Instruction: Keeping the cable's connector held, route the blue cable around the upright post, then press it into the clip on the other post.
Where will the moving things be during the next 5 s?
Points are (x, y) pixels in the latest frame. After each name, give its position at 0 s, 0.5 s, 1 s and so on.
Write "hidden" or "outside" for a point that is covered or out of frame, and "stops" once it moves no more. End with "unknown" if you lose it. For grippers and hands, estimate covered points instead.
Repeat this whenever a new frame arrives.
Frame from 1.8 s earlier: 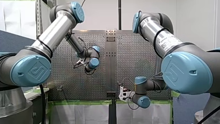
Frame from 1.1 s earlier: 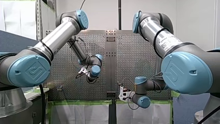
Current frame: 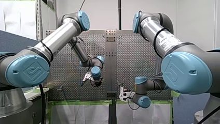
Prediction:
robot's left gripper: (99, 84) (104, 85) (107, 87) (111, 86) (114, 87) (115, 87) (115, 87) (115, 86) (115, 87) (114, 84) (115, 87)
robot's right gripper: (127, 93) (127, 92) (128, 92) (130, 92) (130, 92) (130, 92) (130, 92) (130, 92) (131, 91) (133, 89) (135, 89)

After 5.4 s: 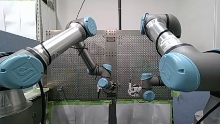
robot's left gripper: (115, 86) (114, 86) (115, 86) (115, 86) (117, 85) (116, 86) (117, 85) (116, 85) (113, 84) (111, 83) (110, 82)
robot's right gripper: (136, 88) (138, 87) (139, 88) (140, 86) (140, 86) (140, 85) (140, 89) (141, 88) (142, 86) (142, 83) (141, 82)

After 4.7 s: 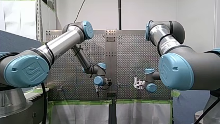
robot's left gripper: (111, 83) (109, 82) (110, 85) (113, 84) (115, 85) (117, 85) (118, 85) (117, 84) (114, 77) (110, 70) (104, 66)

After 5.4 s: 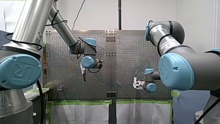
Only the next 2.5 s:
robot's left gripper: (101, 64) (97, 63) (94, 61) stops

